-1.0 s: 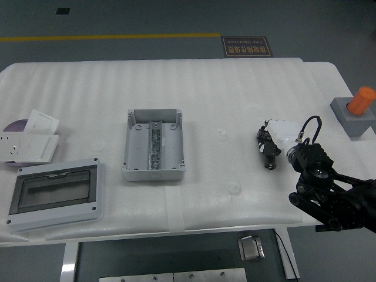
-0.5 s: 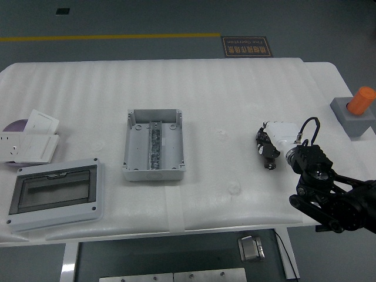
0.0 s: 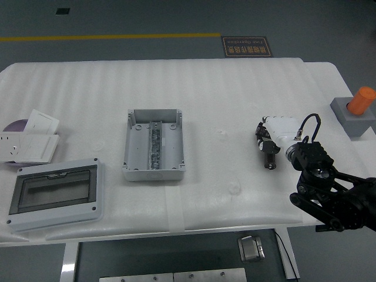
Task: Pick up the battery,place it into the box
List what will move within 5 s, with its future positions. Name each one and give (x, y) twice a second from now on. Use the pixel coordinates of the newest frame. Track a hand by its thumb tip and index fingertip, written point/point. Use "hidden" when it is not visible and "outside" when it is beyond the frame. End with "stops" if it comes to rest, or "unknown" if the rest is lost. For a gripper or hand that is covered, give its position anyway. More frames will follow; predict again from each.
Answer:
black cylindrical battery: (263, 132) (250, 122) (183, 115) (167, 142) (172, 153) stops
right robot hand: (258, 138)/(260, 125) (244, 127)/(246, 115) (176, 121)/(176, 106) (160, 149)/(159, 133) (159, 150)/(156, 118) (227, 150)/(226, 120) (267, 159)/(266, 128) (263, 166)/(266, 135) (263, 168)/(267, 138) (266, 169)/(268, 142) (271, 171)/(272, 146)

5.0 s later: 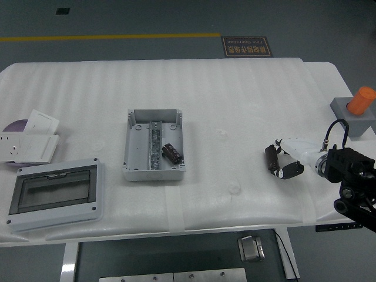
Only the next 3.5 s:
black cylindrical battery: (272, 157) (260, 146) (197, 132) (152, 157) (140, 162) stops
right robot hand: (271, 171)/(272, 146) (261, 160)/(261, 133) (198, 149)/(197, 120) (161, 153)/(161, 115) (176, 147)/(182, 110) (234, 126)/(246, 93) (260, 127)/(276, 98) (263, 116)/(279, 92)

